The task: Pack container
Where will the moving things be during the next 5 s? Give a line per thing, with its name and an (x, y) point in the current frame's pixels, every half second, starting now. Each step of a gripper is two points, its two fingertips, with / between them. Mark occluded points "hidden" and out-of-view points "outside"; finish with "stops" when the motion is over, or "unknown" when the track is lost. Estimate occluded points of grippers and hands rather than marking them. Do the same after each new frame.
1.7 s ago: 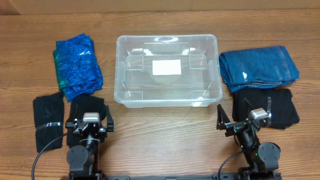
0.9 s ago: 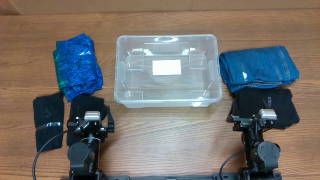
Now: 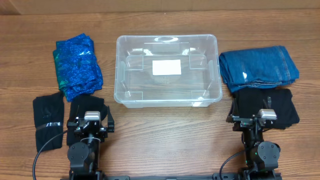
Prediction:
folded blue jeans: (258, 68) (258, 68) (258, 68) (258, 68) (258, 68) (258, 68) (257, 67) (286, 51) (234, 50) (159, 54) (158, 64)
right gripper: (234, 100)/(264, 100) (233, 99)/(262, 97) (233, 98)/(259, 95) (269, 43)/(274, 31) outside (283, 71)/(286, 66) (285, 67)/(287, 65) outside outside (170, 37)/(171, 34) (171, 54)/(174, 50)

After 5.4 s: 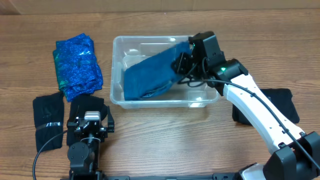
folded blue jeans: (156, 72) (166, 82) stops
large folded black garment: (265, 107) (265, 107) (265, 107) (265, 107) (265, 107) (257, 100) (249, 75) (216, 51) (166, 54) (159, 53) (152, 51)
right gripper: (173, 67)/(175, 62) (189, 69)/(189, 54) (195, 72)/(198, 65) (276, 66)/(287, 83) (274, 116)/(275, 105) (264, 106)/(264, 99) (257, 80)/(254, 75) (223, 58)/(220, 53) (174, 61)/(171, 56) (167, 57)/(164, 53) (159, 53)/(157, 50)

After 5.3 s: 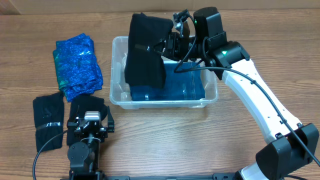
large folded black garment: (148, 51) (147, 65) (131, 68) (131, 69) (137, 70) (141, 71) stops
left gripper: (78, 106)/(109, 106) (78, 106)/(109, 106) (78, 106)/(109, 106) (78, 106)/(109, 106) (78, 106)/(109, 106) (78, 106)/(109, 106) (78, 106)/(109, 106) (78, 106)/(109, 106) (79, 106)/(109, 106) (79, 97)/(105, 101) (71, 65)/(88, 77)
right gripper: (154, 51)/(153, 48) (152, 69)/(150, 65) (138, 71)/(136, 67) (139, 68)/(137, 65) (145, 66)/(143, 62) (144, 70)/(142, 64) (166, 60)/(165, 50) (255, 29)/(257, 19) (299, 35)/(295, 26) stops

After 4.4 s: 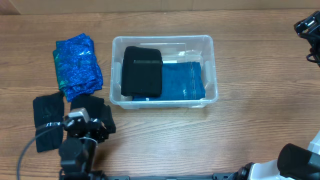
blue sequined garment: (78, 66) (78, 66) (78, 66) (79, 67) (85, 68) (101, 67) (157, 61) (199, 59) (189, 74) (185, 75) (183, 75)
left gripper: (80, 104)/(109, 106) (73, 71)/(92, 82) (66, 49)/(76, 64) (65, 67)/(69, 73) (71, 68)/(74, 73) (89, 67)/(91, 71) (154, 56)/(156, 61) (203, 52)/(206, 57) (188, 71)/(193, 75) (175, 67)/(190, 69) (176, 71)/(190, 74)

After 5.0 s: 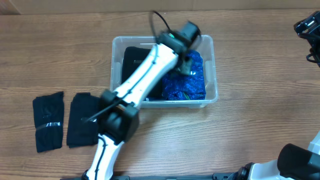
small folded black garment: (86, 120) (86, 120) (86, 120) (86, 120) (83, 110) (79, 100) (77, 82) stops
narrow folded black garment: (49, 122) (49, 122) (49, 122) (49, 122) (49, 122) (49, 122) hidden (50, 120) (49, 120) (49, 120) (42, 104)
left gripper: (176, 71)/(190, 74) (111, 62)/(123, 74) (66, 78)/(77, 96) (92, 107)/(98, 121) (89, 99)/(94, 109) (86, 91)/(89, 97) (88, 71)/(91, 76) (79, 82)/(80, 94) (63, 101)/(60, 120) (62, 111)/(58, 126) (53, 98)/(49, 110)

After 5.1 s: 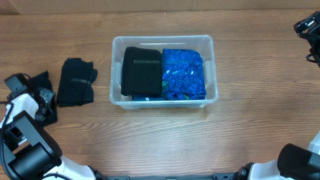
narrow folded black garment: (41, 100) (41, 91) (41, 91) (41, 90) (43, 86) (146, 42) (138, 69) (137, 68) stops
left gripper: (50, 94)/(47, 106) (45, 57)/(57, 69) (36, 84)/(37, 95) (40, 92)/(42, 98) (40, 83)/(41, 87) (147, 40)/(149, 45) (146, 65)/(142, 71) (143, 60)/(139, 68) (149, 58)/(137, 69) (134, 51)/(127, 63) (77, 37)/(85, 53)

